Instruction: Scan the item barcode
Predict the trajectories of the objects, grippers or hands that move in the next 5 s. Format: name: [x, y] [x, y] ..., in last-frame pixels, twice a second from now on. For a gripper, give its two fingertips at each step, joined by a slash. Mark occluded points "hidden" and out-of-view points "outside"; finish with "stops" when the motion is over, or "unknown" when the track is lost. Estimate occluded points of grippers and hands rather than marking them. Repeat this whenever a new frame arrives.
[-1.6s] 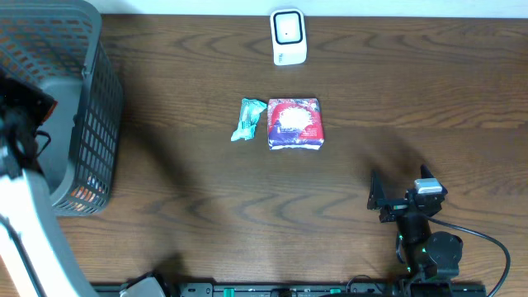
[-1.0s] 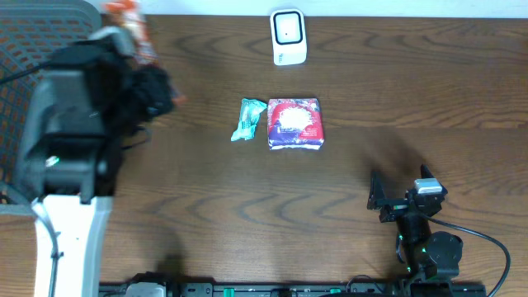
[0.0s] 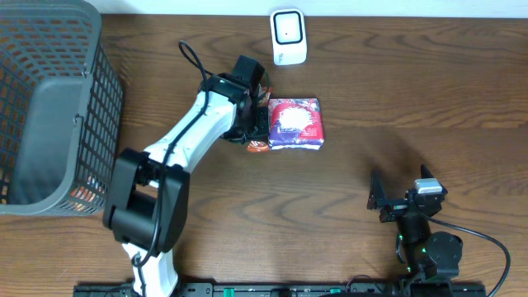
red-brown candy bar: [261, 118] [269, 123] [274, 125] [273, 123] stops
red and purple square package: [295, 124] [301, 124] [306, 125] [309, 125] [313, 125] stops
robot's left gripper: [259, 135]/[261, 135] [264, 139]/[265, 139] [280, 142]/[282, 142] [282, 137]/[283, 137] [267, 132]/[269, 132] [261, 133]/[275, 132] [256, 96]/[282, 94] [189, 76]/[222, 71] [39, 104]/[76, 75] outside/[29, 113] [34, 177]/[63, 143]

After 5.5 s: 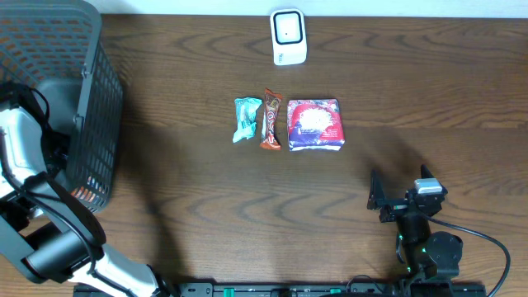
small orange packet: [84, 196] [84, 196] [72, 181] [59, 167] [63, 147] [133, 108] [175, 85] [221, 121] [220, 125] stops
robot's left gripper: [55, 189]/[76, 161] [74, 204]/[90, 176] [79, 203]/[90, 183] [81, 195]/[82, 194] [6, 142]/[7, 139] [41, 90]/[43, 87] [212, 85]/[214, 85] [221, 104]/[223, 105] [221, 115]/[222, 115] [214, 115]/[229, 122] [192, 74]/[234, 85]

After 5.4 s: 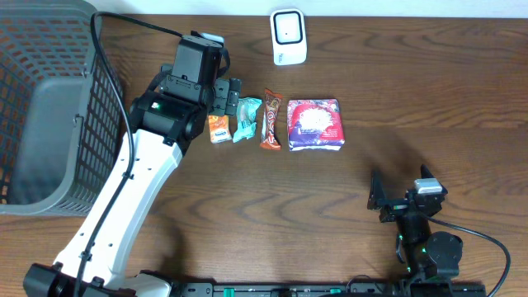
robot's left gripper: [183, 75]/[228, 86] [97, 35]/[151, 27] outside/[8, 66] outside/[23, 73] [30, 83]/[69, 58] [128, 62]/[173, 66] [169, 99]/[215, 106] [162, 122]/[208, 124] stops
robot's right gripper: [374, 171]/[419, 166] [374, 171]/[419, 166] [374, 171]/[419, 166] [374, 171]/[419, 166] [374, 171]/[419, 166] [374, 171]/[419, 166] [374, 171]/[419, 166] [374, 171]/[419, 166] [374, 171]/[419, 166] [374, 171]/[419, 166] [352, 182]/[369, 176]

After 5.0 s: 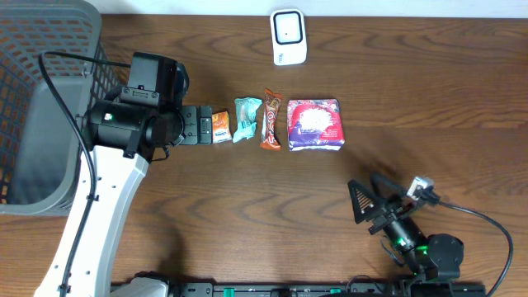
red and purple square package: [315, 125] [315, 125] [315, 125] [315, 125] [315, 125] [315, 125] [315, 125] [315, 125] [315, 125] [317, 134] [334, 138]
robot's right gripper: [352, 182]/[369, 176] [376, 196]/[382, 166] [356, 176]/[384, 156] [341, 176]/[370, 168] [336, 167]/[365, 174] [336, 147]/[365, 152] [342, 101]/[378, 104] [331, 110]/[363, 117] [325, 125]/[350, 131] [325, 142]/[326, 142] [380, 127]/[382, 127]

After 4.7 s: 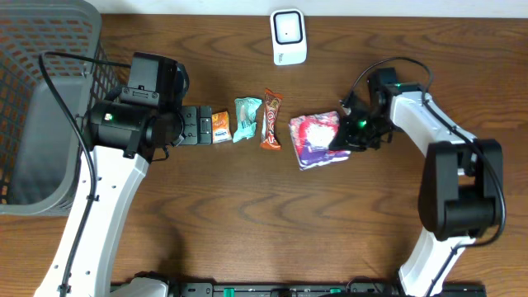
red and purple square package: [319, 140] [344, 137] [369, 134] [375, 132] [352, 131] [343, 131] [343, 131] [333, 131] stops
robot's right gripper: [335, 147]/[336, 148] [405, 123]/[409, 123] [410, 135]/[413, 135] [339, 130]/[356, 127] [309, 114]/[343, 108] [365, 100]/[396, 104] [371, 125]/[383, 128] [348, 127]/[362, 131] [345, 115]/[365, 122] [332, 98]/[356, 100] [285, 118]/[325, 108]

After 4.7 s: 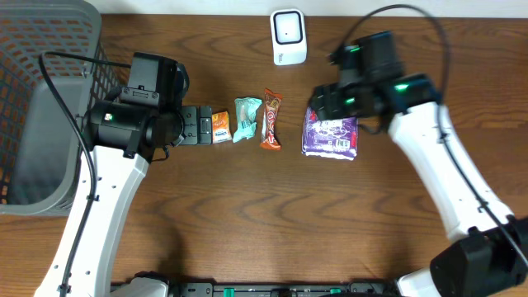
red and purple square package: [330, 131] [330, 131] [330, 132] [331, 132] [331, 132] [333, 134] [332, 128] [327, 116] [325, 126] [344, 131] [361, 132]
robot's right gripper: [312, 102]/[339, 99] [275, 124]/[315, 113] [268, 121]/[306, 113] [286, 134]/[318, 124] [291, 132]/[322, 121] [305, 140]/[317, 135] [319, 142]/[320, 141] [315, 102]/[316, 102] [321, 120]/[322, 121] [351, 123]/[370, 134] [369, 106]/[404, 116]

